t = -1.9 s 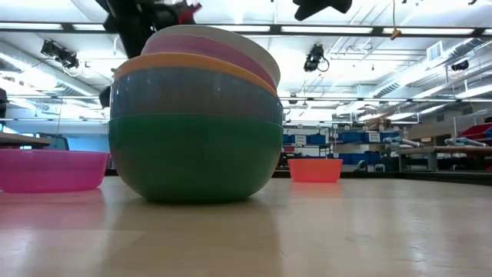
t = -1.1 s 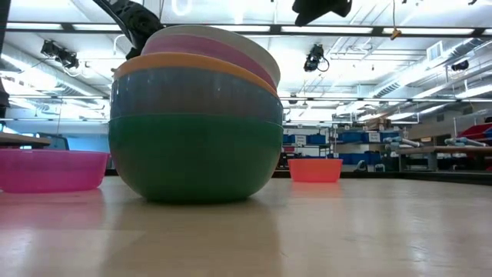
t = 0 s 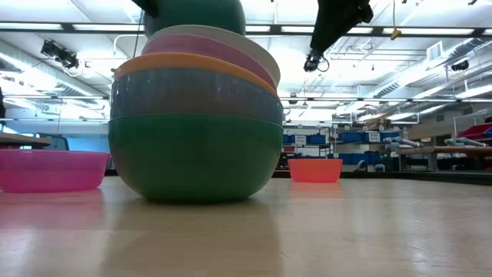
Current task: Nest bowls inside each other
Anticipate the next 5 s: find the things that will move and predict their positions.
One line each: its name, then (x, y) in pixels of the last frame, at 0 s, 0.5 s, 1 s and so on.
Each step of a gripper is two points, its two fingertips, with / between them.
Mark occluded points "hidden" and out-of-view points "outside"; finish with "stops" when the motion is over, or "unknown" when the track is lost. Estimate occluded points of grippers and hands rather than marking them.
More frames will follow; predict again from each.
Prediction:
dark green bowl: (194, 18) (190, 22) (193, 25) (200, 32) (204, 38) (208, 43) (209, 49) stops
robot's left gripper: (157, 15)/(157, 15) outside (153, 7)/(144, 2) outside outside outside (171, 9)/outside outside outside outside outside
robot's right gripper: (313, 48)/(318, 51) (313, 49)/(318, 51) (314, 49)/(318, 51) (315, 49)/(319, 52) (316, 49)/(320, 52) (315, 50)/(319, 53) (315, 50)/(319, 52) (316, 51)/(320, 53) (322, 99)/(327, 100) (298, 130)/(304, 132) (296, 169)/(305, 168)

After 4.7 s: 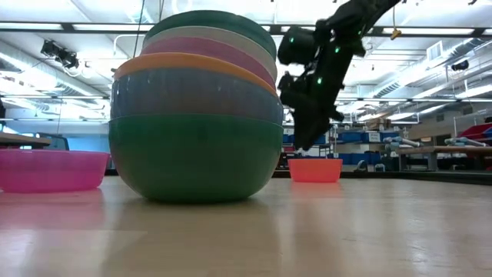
small red-orange bowl: (315, 170) (315, 169) (303, 138) (272, 62) (253, 22) hidden hidden hidden hidden hidden hidden
translucent bright pink bowl: (48, 170) (48, 170) (48, 170) (48, 170) (48, 170) (48, 170) (48, 170) (48, 170) (53, 170) (85, 131) (149, 45)
robot's left gripper: outside outside (116, 12)/(110, 6) (101, 48)/(93, 43) (102, 58)/(94, 53) (103, 58)/(95, 52) (58, 65)/(42, 54) (28, 148)/(6, 144) (27, 175)/(6, 174) (52, 152)/(52, 152) (146, 10)/(146, 10)
robot's right gripper: (294, 148)/(302, 148) (300, 179)/(306, 177) (297, 145)/(297, 145) (270, 65)/(270, 65) outside outside outside/(259, 7) outside/(272, 6) stops

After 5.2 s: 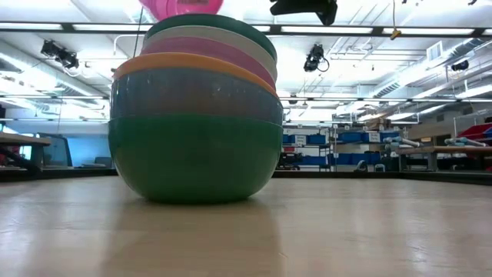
translucent bright pink bowl: (181, 1) (194, 23) (203, 33) hidden hidden hidden hidden hidden hidden hidden hidden
robot's left gripper: outside (177, 16)/(177, 16) (192, 34)/(190, 33) (196, 31)/(193, 27) (209, 2)/outside outside outside outside outside (106, 15)/(104, 12) (124, 53)/(122, 52)
robot's right gripper: outside/(272, 9) (271, 1)/(273, 11) (274, 5)/(275, 15) outside/(275, 11) outside/(276, 11) outside outside outside outside outside/(400, 8) (397, 28)/(389, 37)

